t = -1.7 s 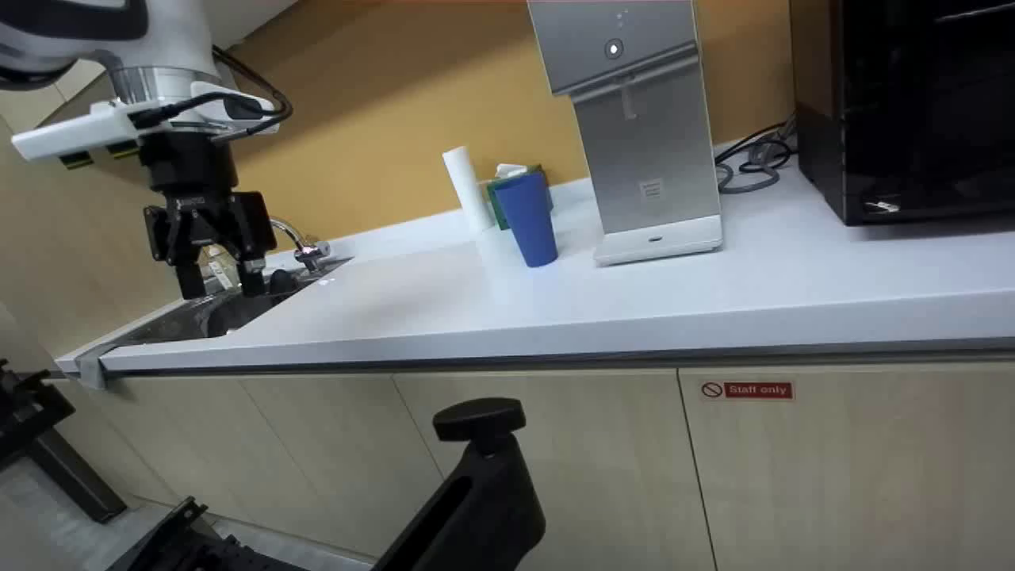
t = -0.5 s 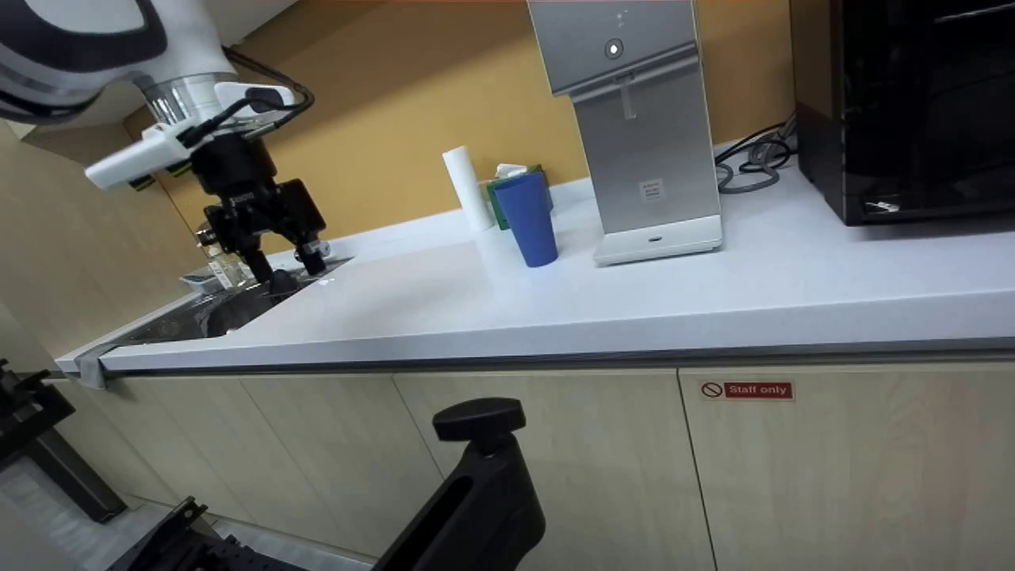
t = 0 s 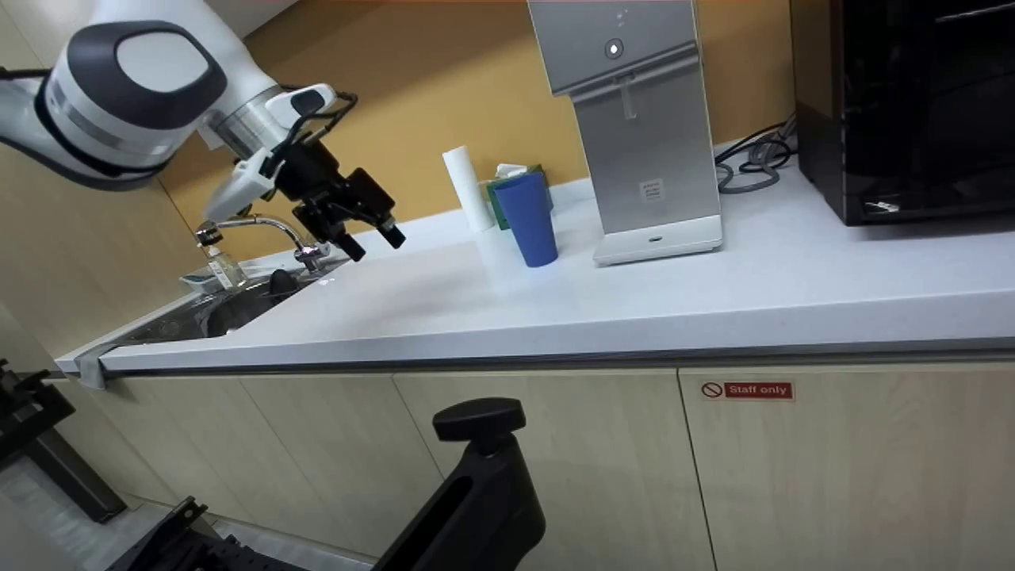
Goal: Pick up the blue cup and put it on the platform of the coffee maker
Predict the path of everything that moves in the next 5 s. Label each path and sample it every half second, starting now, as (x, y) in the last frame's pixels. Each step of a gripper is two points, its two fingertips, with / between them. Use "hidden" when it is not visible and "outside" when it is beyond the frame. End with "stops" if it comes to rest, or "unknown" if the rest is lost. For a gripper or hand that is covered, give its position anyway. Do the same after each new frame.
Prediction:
gripper: (400, 243)/(363, 257) (427, 248)/(393, 260) (449, 223)/(420, 229) (480, 204)/(450, 203) (487, 188)/(456, 192) (489, 193)/(456, 203) (506, 189)/(471, 204) (525, 202)/(488, 214) (531, 197)/(494, 210) (523, 196)/(486, 204) (528, 203)/(492, 210)

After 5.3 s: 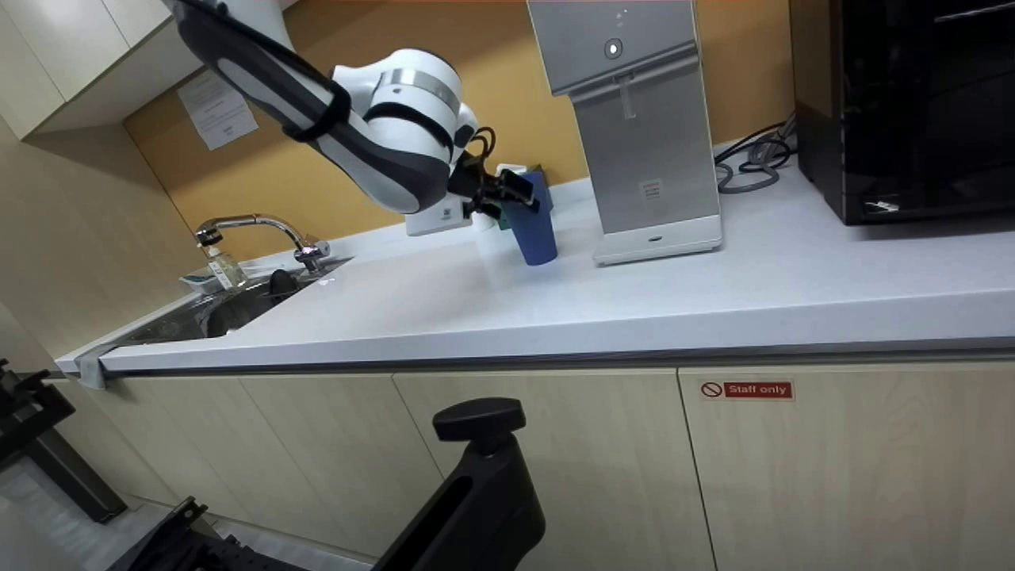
blue cup: (527, 217) (525, 216) (523, 213) (538, 205) (552, 197) (565, 192) (567, 191) (576, 198) (599, 197) (614, 190) (625, 191)
gripper: (538, 208)/(502, 216) (544, 224)/(515, 230) (540, 219)/(515, 225) (521, 208)/(497, 215) (549, 181)/(529, 191) (577, 202)/(555, 208) (583, 199)/(555, 207) (594, 207)/(565, 214) (617, 206)/(585, 211) (634, 195)/(601, 202) (645, 197)/(612, 204)

